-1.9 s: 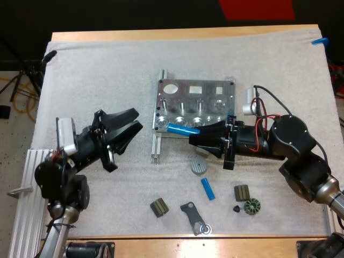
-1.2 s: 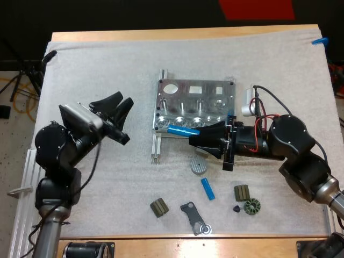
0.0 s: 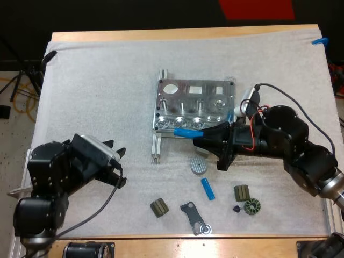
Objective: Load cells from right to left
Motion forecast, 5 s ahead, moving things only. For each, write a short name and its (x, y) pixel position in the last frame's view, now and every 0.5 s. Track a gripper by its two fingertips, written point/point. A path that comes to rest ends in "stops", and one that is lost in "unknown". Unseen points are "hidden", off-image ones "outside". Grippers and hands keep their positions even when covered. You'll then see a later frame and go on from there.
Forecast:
blue cylindrical battery cell: (190, 133) (204, 133) (221, 133) (226, 134) (226, 131) (219, 120) hidden hidden hidden hidden hidden
robot's left gripper: (113, 142)/(125, 148) (116, 163)/(128, 171) (123, 168)/(134, 175) stops
robot's right gripper: (195, 139)/(198, 131) (208, 138)/(212, 130) (224, 139)/(228, 131) (228, 139)/(233, 131) (229, 132)/(234, 124) (221, 121)/(226, 113) (217, 112)/(221, 105) (224, 114)/(228, 107) (222, 111)/(226, 104) (223, 112)/(224, 104) (224, 113)/(223, 105)

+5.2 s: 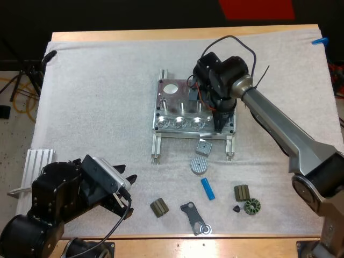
robot's right gripper: (224, 111)/(224, 103) (225, 111)/(224, 103) (225, 116)/(224, 108) (226, 113)/(225, 105) (224, 115)/(223, 107) (222, 116)/(221, 109) (221, 116)/(220, 108) (224, 115)/(222, 107) (220, 115)/(219, 108) (219, 115)/(219, 108) (222, 115)/(222, 108)

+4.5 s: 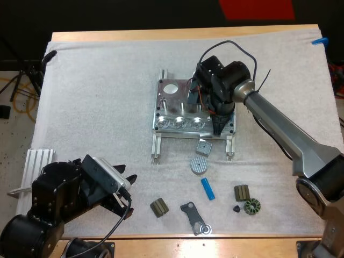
robot's left gripper: (125, 168)/(136, 175) (125, 168)/(136, 175) (125, 168)/(136, 175) (125, 168)/(136, 175) (125, 168)/(136, 175) (126, 159)/(138, 167) (124, 157)/(136, 165) (127, 148)/(139, 155) (154, 155)/(164, 164) (182, 164)/(188, 177) (197, 166)/(194, 180)
robot's right gripper: (219, 115)/(219, 108) (222, 115)/(222, 108) (222, 115)/(221, 107) (220, 113)/(219, 98) (220, 105)/(222, 90) (235, 116)/(245, 102) (254, 110)/(268, 99) (275, 133)/(290, 122) (284, 164)/(299, 152) (289, 167)/(304, 154) (290, 169)/(304, 156)

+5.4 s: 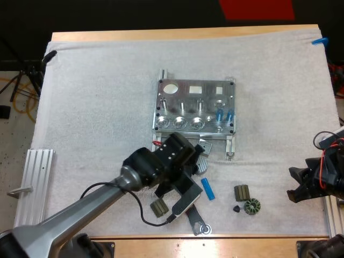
blue cylindrical battery cell: (208, 189) (208, 189) (208, 189) (208, 189) (209, 186) (214, 175) (212, 164) (213, 174) (215, 174) (218, 166) (220, 161)
robot's left gripper: (204, 168)/(197, 179) (215, 177)/(206, 186) (217, 177)/(208, 186) (217, 178)/(209, 187) (215, 178)/(210, 183) (217, 166)/(214, 174) (211, 158)/(212, 167) (212, 172)/(213, 182) (216, 169)/(217, 179) (213, 163)/(215, 172) (218, 154)/(221, 163)
robot's right gripper: (291, 172)/(305, 158) (291, 172)/(305, 158) (290, 172)/(305, 158) (290, 172)/(305, 159) (290, 172)/(305, 159) (290, 171)/(304, 158) (266, 168)/(283, 152) (238, 167)/(251, 155) (230, 163)/(243, 154) (226, 166)/(240, 155) (224, 159)/(240, 150)

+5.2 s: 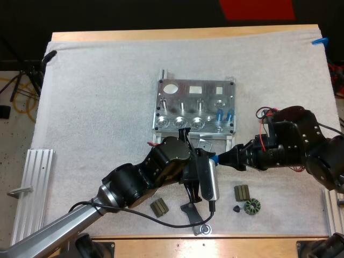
blue cylindrical battery cell: (221, 160) (221, 160) (221, 159) (222, 159) (225, 158) (232, 154) (238, 145) (228, 132) hidden hidden hidden
robot's left gripper: (219, 155)/(221, 164) (219, 154)/(222, 164) (219, 155)/(222, 164) (215, 147)/(225, 171) (189, 146)/(208, 167) (149, 152)/(175, 162) (126, 168)/(153, 175) (119, 170)/(146, 174) (115, 158)/(142, 160) (129, 151)/(155, 160) (130, 150)/(155, 160)
robot's right gripper: (220, 159)/(235, 150) (218, 156)/(229, 149) (221, 154)/(226, 151) (221, 155)/(226, 151) (224, 156)/(229, 151) (235, 151)/(240, 145) (237, 145)/(241, 137) (226, 127)/(230, 119) (222, 120)/(226, 111) (209, 111)/(213, 104) (204, 111)/(206, 104)

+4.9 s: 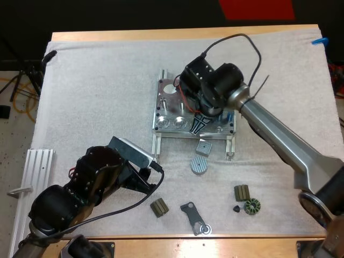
robot's right gripper: (206, 112)/(208, 105) (204, 111)/(206, 104) (205, 114)/(207, 107) (205, 115)/(207, 108) (206, 115)/(208, 108) (202, 113)/(207, 98) (207, 108)/(212, 92) (211, 109)/(216, 94) (209, 111)/(214, 97) (209, 110)/(214, 95) (216, 106)/(222, 92)

